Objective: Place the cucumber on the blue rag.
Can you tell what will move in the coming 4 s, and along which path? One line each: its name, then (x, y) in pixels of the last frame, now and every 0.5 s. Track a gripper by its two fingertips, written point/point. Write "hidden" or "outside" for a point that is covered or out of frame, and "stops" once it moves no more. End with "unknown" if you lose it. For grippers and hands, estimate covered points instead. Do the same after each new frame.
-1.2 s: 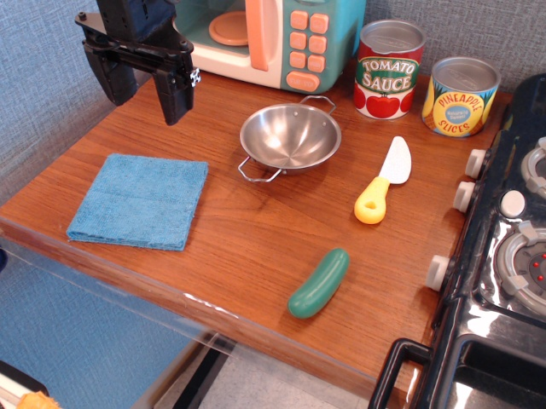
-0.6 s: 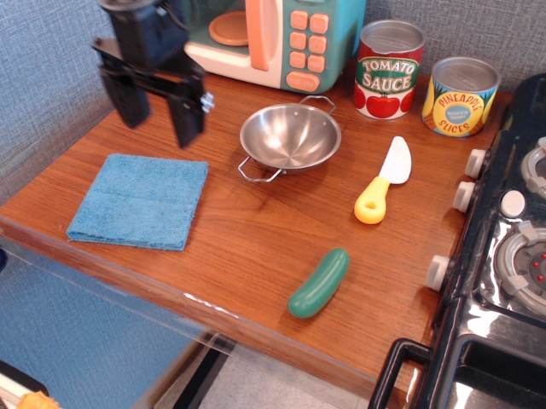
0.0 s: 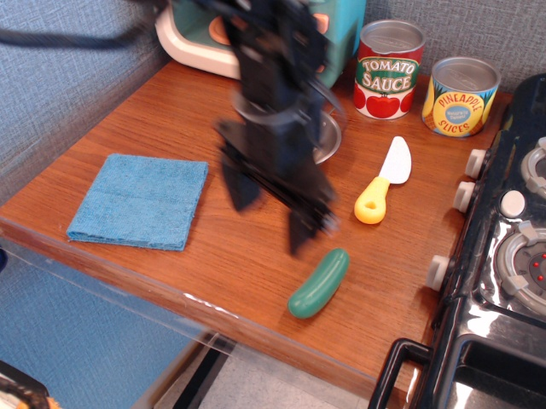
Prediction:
green toy cucumber: (319, 284) (319, 284) (315, 280) (277, 245) (218, 192) (148, 182) (136, 180) (136, 190) (138, 204)
black robot gripper: (242, 208)/(296, 254) (262, 260)/(314, 305) (271, 285)/(318, 322) (243, 262)/(282, 290) (191, 213)/(227, 235) (124, 208)/(159, 224) (113, 209)/(148, 219) (104, 204)/(151, 216) (107, 192)/(168, 208)

